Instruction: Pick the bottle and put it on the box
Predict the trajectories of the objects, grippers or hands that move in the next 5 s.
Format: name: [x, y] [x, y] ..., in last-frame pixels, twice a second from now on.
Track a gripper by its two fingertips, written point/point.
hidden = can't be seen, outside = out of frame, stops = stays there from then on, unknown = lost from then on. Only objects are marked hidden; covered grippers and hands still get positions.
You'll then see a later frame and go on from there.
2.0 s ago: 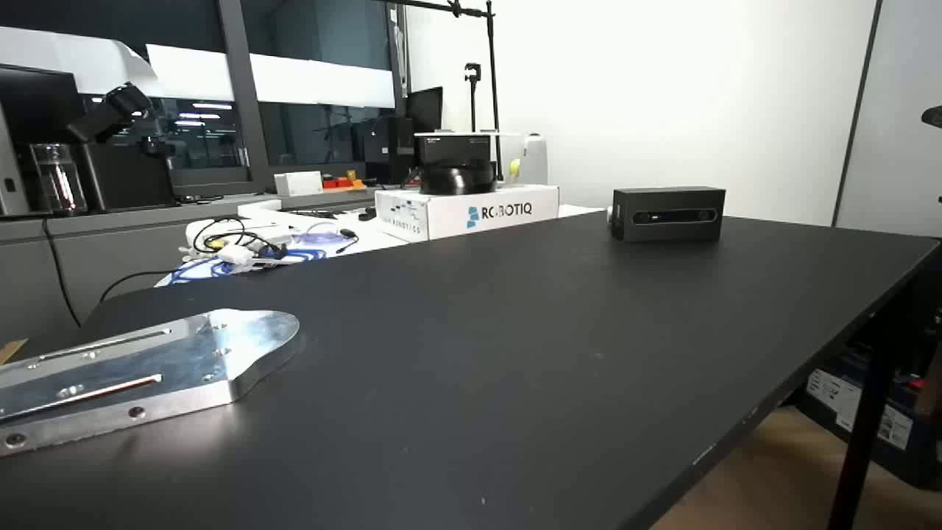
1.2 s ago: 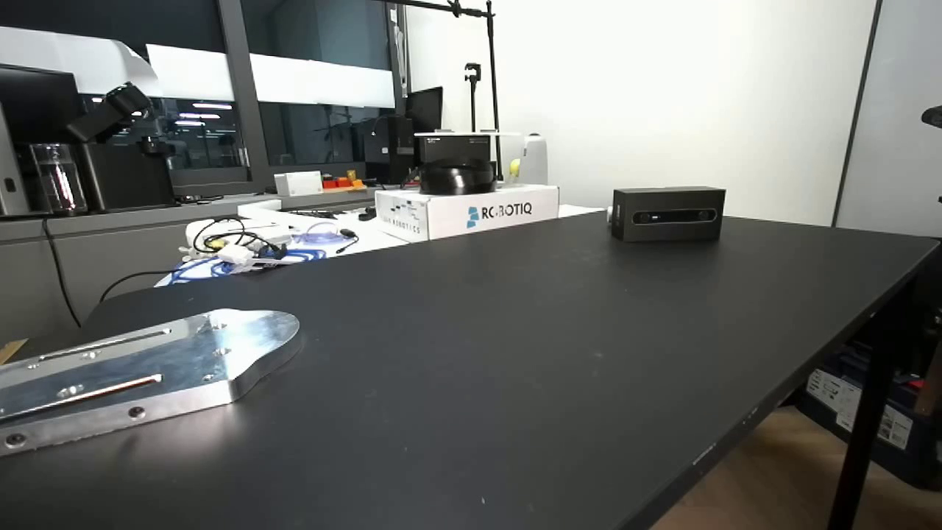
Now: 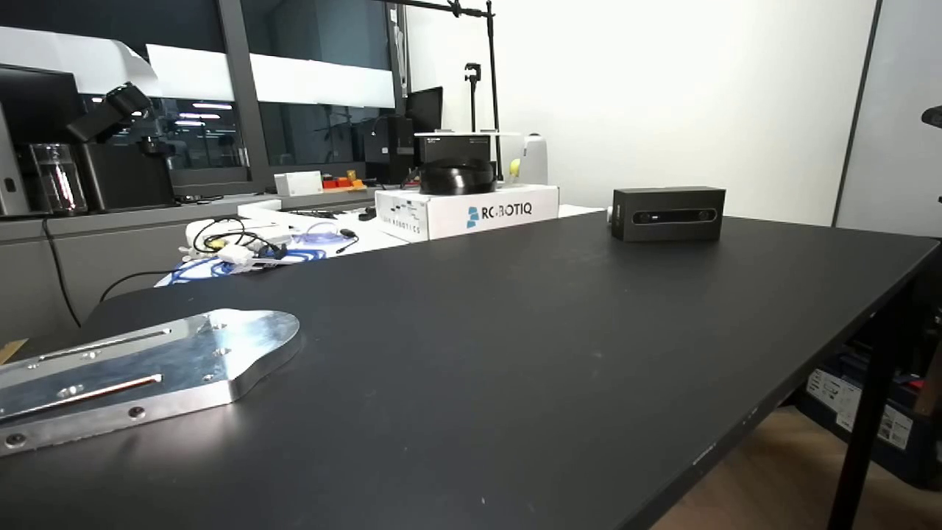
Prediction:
gripper: outside outside outside outside outside outside outside outside [743, 9]/[740, 14] [742, 18]/[736, 24] [726, 31]/[720, 38]

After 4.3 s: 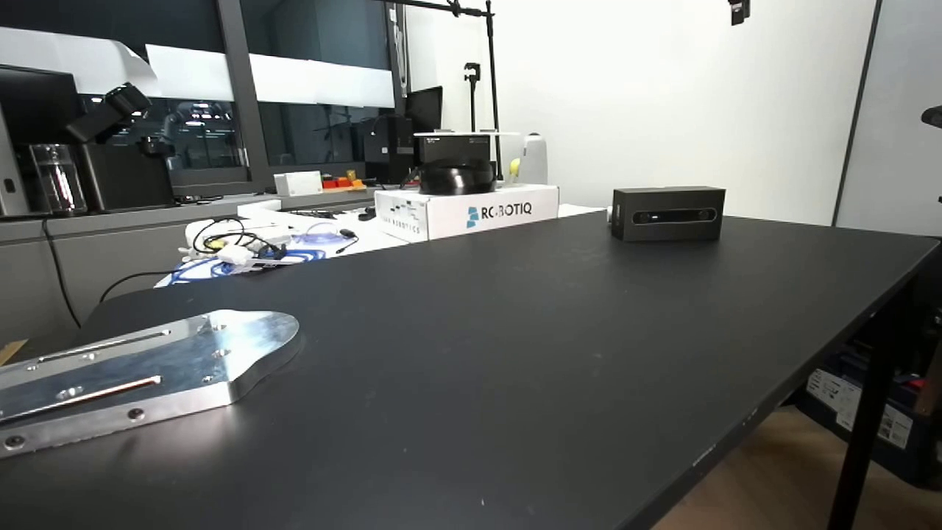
gripper: [743, 18]/[738, 24] [739, 18]/[733, 25] [712, 60]/[707, 67] [688, 107]/[683, 115] [661, 129]/[659, 134] [661, 131]/[660, 136] [651, 169]/[657, 175] [639, 191]/[647, 199] [636, 198]/[644, 205] [639, 205]/[648, 212] [643, 213]/[651, 220]

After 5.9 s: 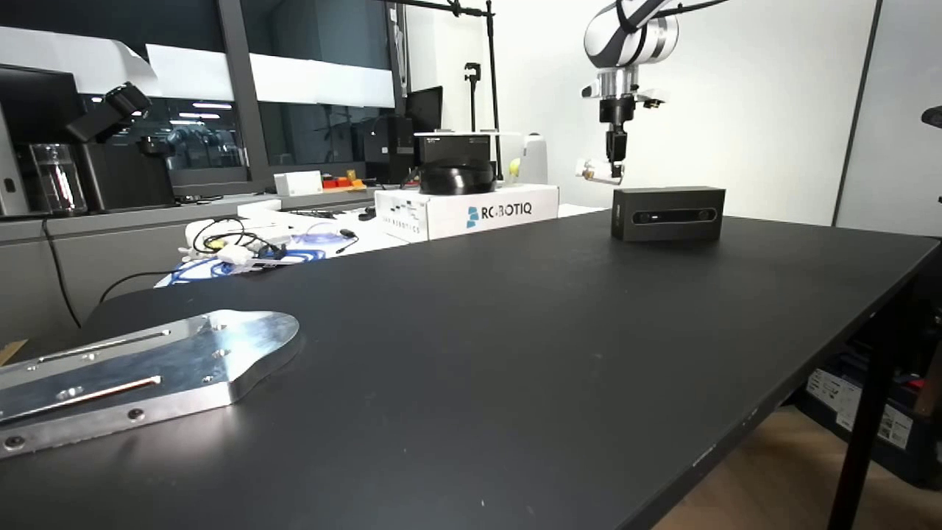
small white bottle: [599, 172] [584, 134] [589, 125] [617, 112] [621, 110] [637, 105] [674, 90] [677, 92] [672, 95] [652, 119] [642, 138]
gripper: [613, 175]/[616, 178] [596, 139]/[600, 135] [598, 143]/[613, 132] [623, 133]/[647, 116] [623, 133]/[647, 116] [634, 131]/[661, 117] [668, 114]/[698, 105] [667, 117]/[696, 110] [664, 118]/[692, 111] [645, 143]/[668, 140] [634, 159]/[656, 158]

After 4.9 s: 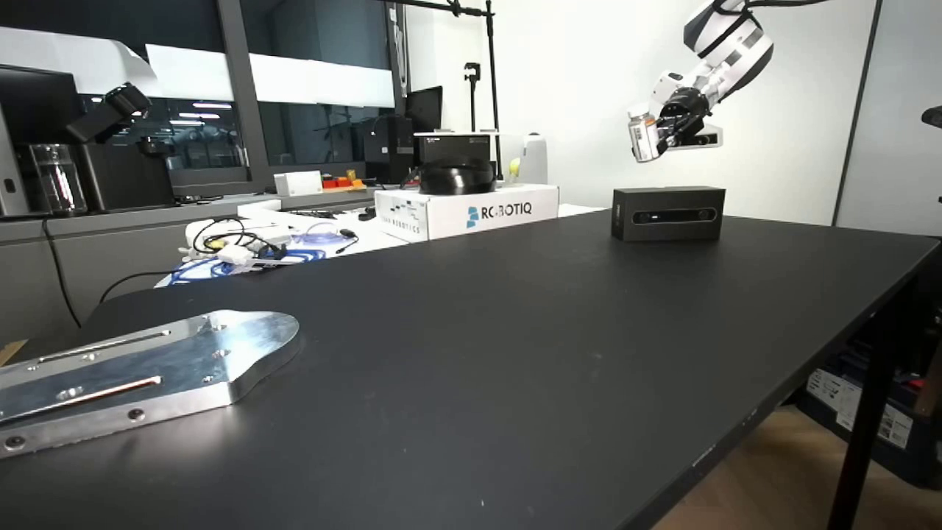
small white bottle: [643, 134] [638, 148] [636, 158] [636, 162] [636, 162] stops
gripper: [636, 155]/[658, 154] [631, 168]/[653, 167] [629, 181]/[651, 180] [629, 183]/[650, 182] [629, 183]/[651, 182] [630, 184]/[652, 182] [630, 184]/[652, 182] [630, 184]/[652, 182] [627, 188]/[662, 186] [626, 186]/[662, 184] [617, 167]/[653, 165]

